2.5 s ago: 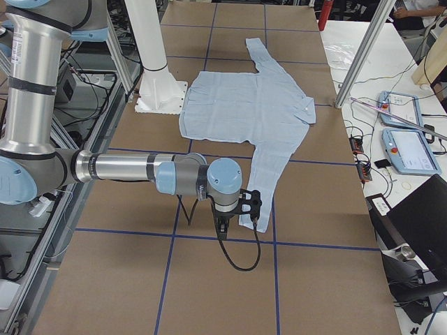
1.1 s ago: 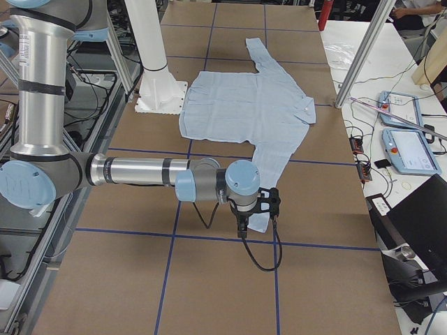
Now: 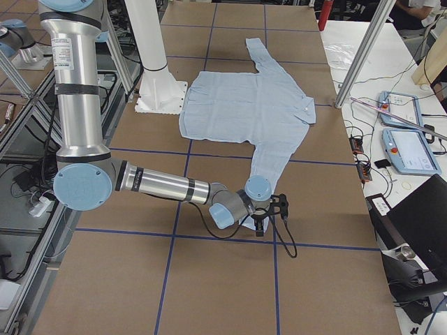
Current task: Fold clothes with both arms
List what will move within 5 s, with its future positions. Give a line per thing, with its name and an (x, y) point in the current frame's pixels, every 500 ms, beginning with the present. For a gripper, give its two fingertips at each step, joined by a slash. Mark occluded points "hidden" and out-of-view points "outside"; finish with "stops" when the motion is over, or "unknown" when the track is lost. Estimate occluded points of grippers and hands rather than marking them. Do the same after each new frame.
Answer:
robot's right gripper: (258, 210)/(259, 231) (254, 212)/(254, 232) (252, 215)/(252, 231) (252, 220)/(252, 227) (253, 223)/(253, 223) (252, 216)/(253, 228) (251, 217)/(251, 229) (250, 219)/(250, 227) (253, 216)/(253, 217) (266, 170)/(266, 170) (283, 102)/(283, 102)

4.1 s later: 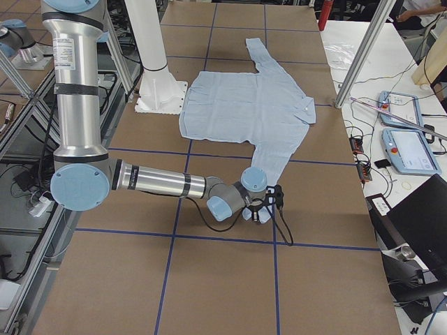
light blue long-sleeved shirt: (253, 117) (252, 112) (252, 108) (251, 106) stops
robot's left gripper: outside outside outside outside outside outside (265, 2)/(265, 7) (259, 21)/(261, 26) (250, 33)/(253, 37) (247, 35)/(250, 40) (246, 36)/(249, 40)
robot's right gripper: (255, 210)/(255, 211) (272, 154)/(272, 154) (283, 91)/(283, 92) (282, 71)/(282, 71) (275, 81)/(275, 81) (276, 67)/(278, 75) (272, 68)/(274, 80) (272, 78)/(274, 90) (269, 93)/(273, 105) (266, 98)/(271, 111) (266, 99)/(270, 112)

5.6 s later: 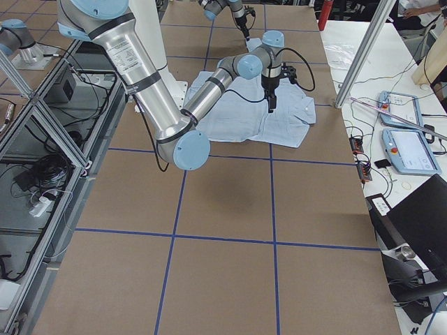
robot's left gripper: (246, 37)/(248, 41) (246, 38)/(248, 41) (247, 39)/(247, 40) (248, 40)/(248, 40) (256, 36)/(256, 36) (274, 34)/(274, 34) (279, 36)/(279, 36) (280, 40)/(280, 40) (273, 51)/(273, 51) (269, 87)/(269, 87) (261, 110)/(264, 111)
robot's right gripper: (266, 100)/(270, 113) (266, 100)/(270, 113) (266, 100)/(270, 113) (266, 102)/(270, 115) (262, 120)/(266, 133) (257, 142)/(263, 157) (254, 149)/(259, 166) (253, 151)/(257, 168) (252, 153)/(256, 170) (253, 153)/(257, 169) (256, 153)/(261, 170)

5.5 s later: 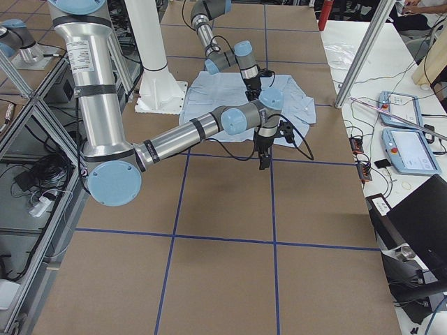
robot's left gripper: (254, 105)/(263, 108) (246, 88)/(252, 92) (236, 65)/(239, 69) (233, 59)/(236, 63) stops
robot's right gripper: (256, 148)/(261, 165) (250, 138)/(251, 155) (226, 136)/(225, 152) (200, 130)/(198, 144) (191, 131)/(188, 145) (186, 127)/(184, 140) (184, 128)/(182, 140) (186, 131)/(183, 142) stops

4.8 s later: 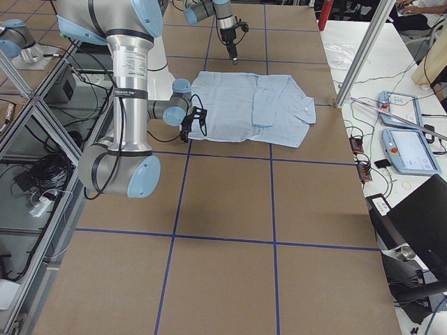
robot's left gripper: (233, 60)/(236, 65) (233, 60)/(236, 65) (233, 61)/(236, 65) (232, 61)/(236, 65) (225, 64)/(227, 68) (214, 64)/(216, 70) (205, 68)/(208, 73) (203, 70)/(205, 75) stops
robot's right gripper: (189, 132)/(186, 142) (189, 134)/(186, 143) (189, 137)/(187, 141) (189, 137)/(189, 137) (193, 130)/(193, 130) (193, 127)/(193, 127) stops

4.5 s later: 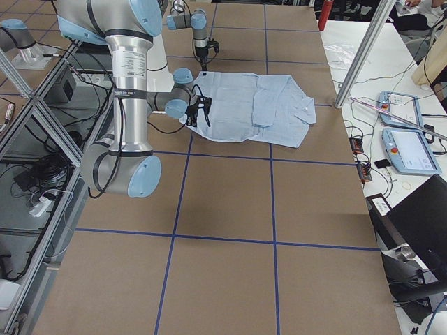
light blue long-sleeved shirt: (249, 108) (250, 108) (250, 108) (251, 108) (254, 108) (257, 107) (261, 107) (264, 107) (268, 108) (272, 109) (276, 110)
robot's left gripper: (204, 71)/(205, 75) (204, 71)/(205, 76) (204, 73)/(205, 75) (204, 74)/(204, 74) (208, 70)/(208, 70) (216, 66)/(216, 66) (219, 63)/(219, 63) (229, 57)/(229, 57) (240, 57)/(240, 57) (255, 57)/(255, 57) (272, 60)/(272, 60)
robot's right gripper: (195, 126)/(195, 126) (196, 126)/(196, 126) (196, 127)/(196, 127) (198, 126)/(198, 126) (206, 121)/(206, 121) (212, 118)/(212, 118) (215, 118)/(215, 118) (228, 116)/(228, 116) (249, 112)/(249, 112) (264, 117)/(264, 117) (275, 119)/(275, 119)

